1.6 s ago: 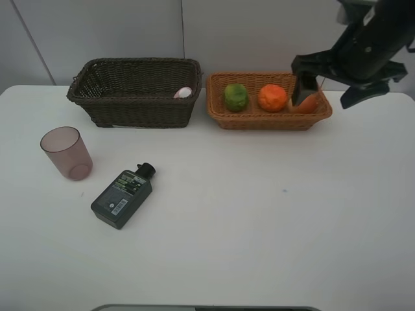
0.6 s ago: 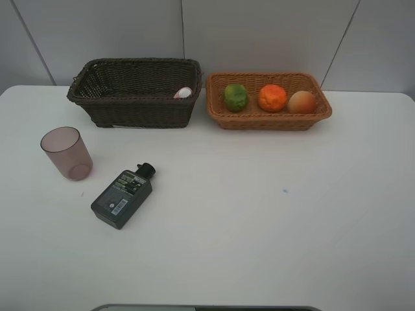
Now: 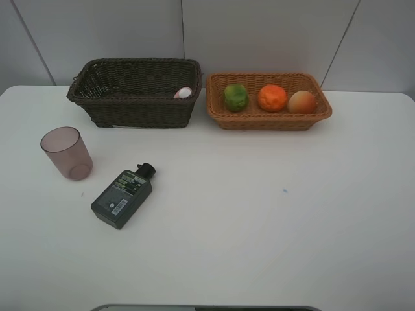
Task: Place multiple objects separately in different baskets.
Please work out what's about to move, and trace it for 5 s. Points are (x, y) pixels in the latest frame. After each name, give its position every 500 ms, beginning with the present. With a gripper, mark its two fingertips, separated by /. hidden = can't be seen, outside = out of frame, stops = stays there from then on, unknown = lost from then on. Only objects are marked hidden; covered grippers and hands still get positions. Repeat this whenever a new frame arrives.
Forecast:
left gripper: outside outside outside outside outside outside outside (0, 115)/(12, 122) (0, 106)/(26, 115) (0, 97)/(44, 107) (2, 120)/(51, 129)

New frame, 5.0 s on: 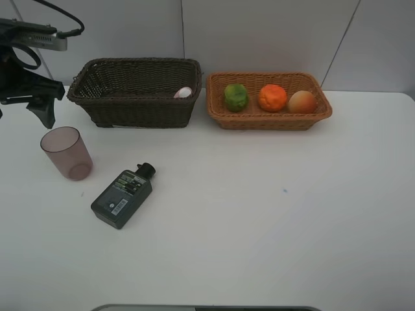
translucent pink cup: (67, 153) (67, 153) (67, 153) (67, 153) (70, 153) (71, 152) (73, 149) (74, 143) (66, 112) (52, 65) (45, 39)
left gripper: (1, 119)/(51, 128) (12, 129)/(59, 134) (22, 138)/(68, 140) (33, 153)/(76, 152) (43, 160)/(80, 159) (52, 162)/(75, 161) (57, 159)/(73, 158) (60, 152)/(70, 152) (51, 122)/(62, 123) (34, 75)/(49, 76) (28, 50)/(43, 50)

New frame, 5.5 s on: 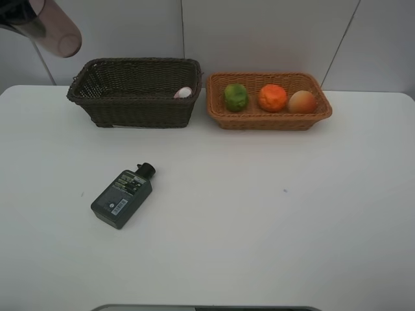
translucent pink cup: (47, 26) (69, 33) (104, 56) (124, 78) (124, 81) stops
left gripper: (28, 36)/(44, 36) (53, 43)/(65, 43) (90, 64)/(98, 63) (108, 83)/(120, 82) (102, 82)/(125, 80) (96, 81)/(130, 78) (94, 61)/(133, 59) (109, 118)/(145, 122) (108, 143)/(142, 151) (107, 168)/(139, 181) (108, 179)/(138, 194)

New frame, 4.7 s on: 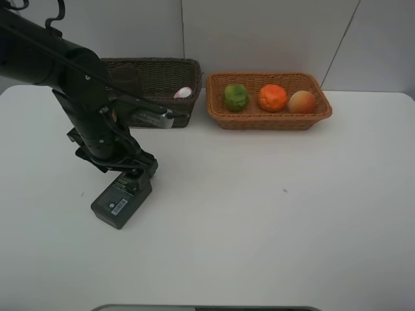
dark rectangular bottle: (123, 196) (123, 196) (123, 196) (123, 196) (123, 196) (126, 188) (129, 170) (129, 133) (130, 95) (133, 65) (140, 47)
left gripper: (107, 177)/(137, 191) (109, 181)/(139, 195) (111, 185)/(140, 199) (112, 187)/(141, 201) (112, 187)/(141, 201) (115, 180)/(144, 194) (117, 162)/(148, 176) (115, 125)/(148, 137) (113, 87)/(149, 99) (116, 59)/(151, 68) (125, 44)/(156, 50)

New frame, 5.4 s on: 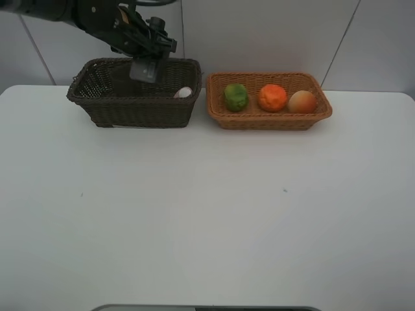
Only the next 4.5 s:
dark rectangular bottle: (150, 54) (152, 61) (158, 72) (162, 80) stops
left gripper: (141, 51)/(164, 59) (144, 57)/(166, 65) (149, 56)/(170, 66) (130, 47)/(149, 57) (102, 41)/(119, 50) outside outside outside outside outside

